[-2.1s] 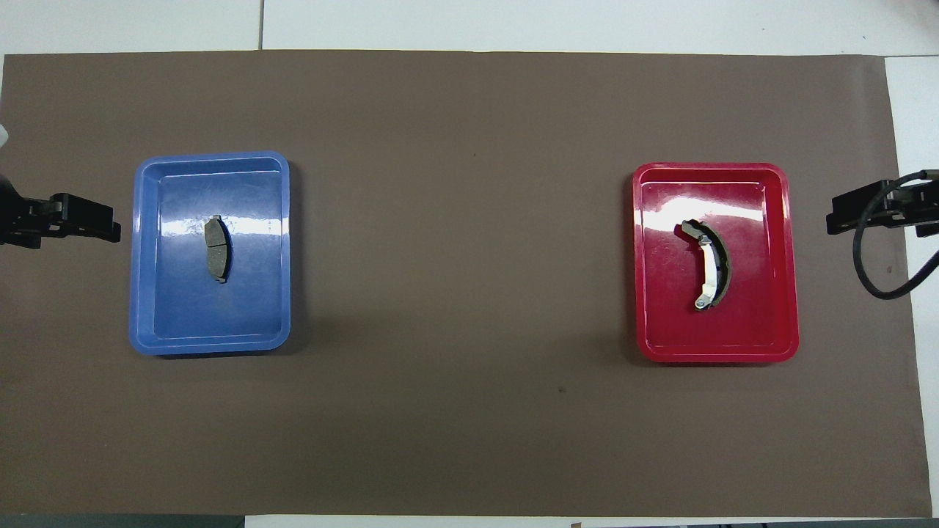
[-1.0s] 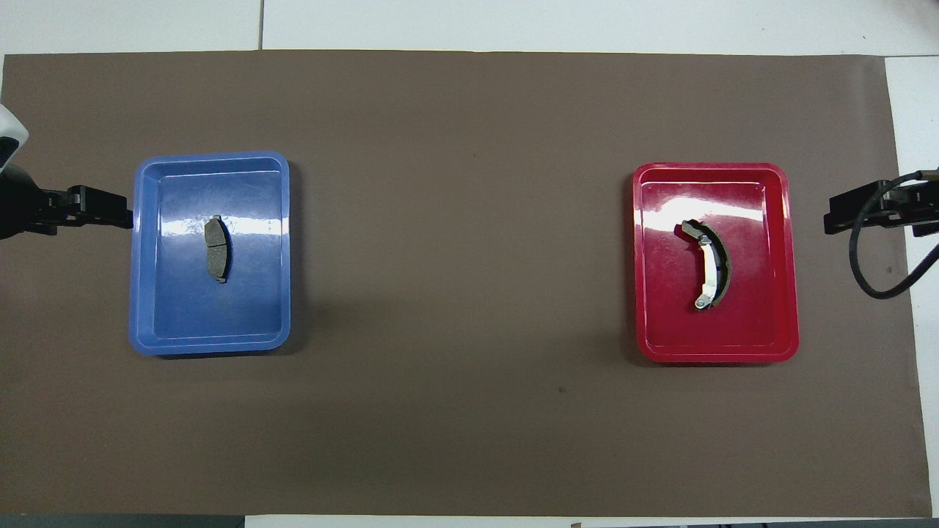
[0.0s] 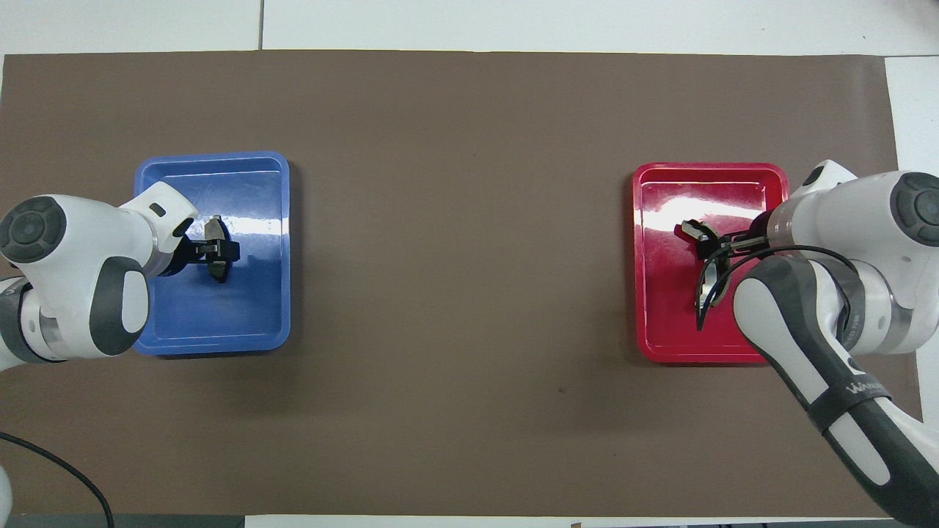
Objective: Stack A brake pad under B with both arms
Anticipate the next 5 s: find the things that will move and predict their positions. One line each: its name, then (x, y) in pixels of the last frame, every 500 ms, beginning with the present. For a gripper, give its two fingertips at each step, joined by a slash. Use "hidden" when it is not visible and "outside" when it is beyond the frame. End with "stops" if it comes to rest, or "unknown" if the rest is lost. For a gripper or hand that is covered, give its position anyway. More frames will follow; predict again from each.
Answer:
small grey brake pad: (217, 248) (217, 248) (224, 240) (298, 241) (406, 261) (449, 257) (449, 257) (449, 257) (449, 257) (449, 257) hidden
curved brake shoe with silver rib: (707, 264) (707, 264) (707, 264) (707, 265) (709, 262) (714, 244) (694, 241) (614, 236) (518, 243) hidden hidden
robot's left gripper: (227, 249)/(177, 254) (231, 253)/(201, 255) (213, 244)/(191, 246) (310, 242)/(287, 242) (416, 263)/(394, 262) (455, 261)/(434, 259) (454, 240)/(401, 241) (332, 222)/(274, 232) (197, 218)/(132, 223) (103, 219)/(27, 224) (80, 237)/(2, 242)
robot's right gripper: (757, 238)/(704, 247) (738, 251)/(689, 262) (733, 256)/(686, 266) (724, 257)/(691, 266) (720, 255)/(698, 260) (730, 237)/(706, 240) (716, 235)/(692, 239) (621, 239)/(595, 238) (522, 243)/(496, 241) (487, 239)/(463, 236) (475, 251)/(452, 250)

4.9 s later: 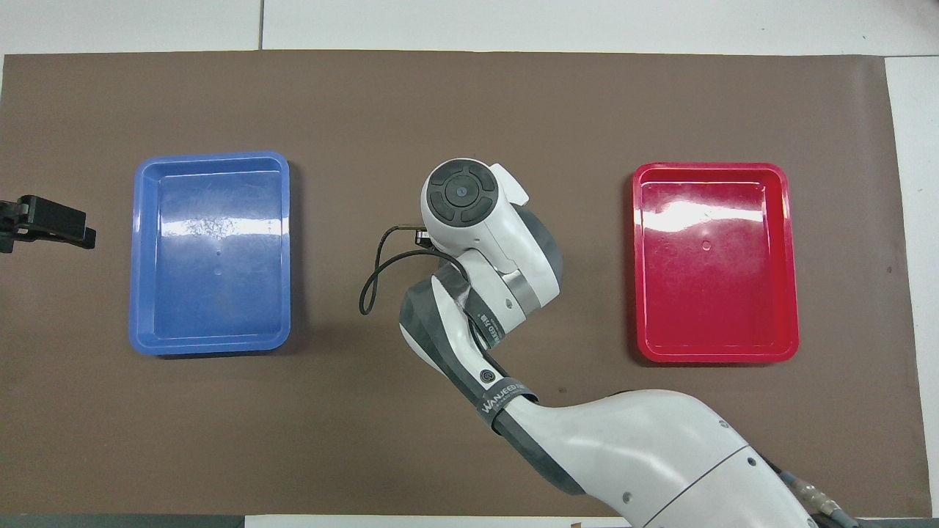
robot's right gripper: (475, 247)/(451, 245) (479, 259)/(456, 259) (477, 257)/(454, 257) (479, 256)/(456, 257) (479, 256)/(456, 257) (478, 255)/(455, 255) (490, 253)/(441, 253) (541, 209)/(485, 203) (712, 180)/(645, 174) (827, 230)/(753, 223) (912, 256)/(826, 246)

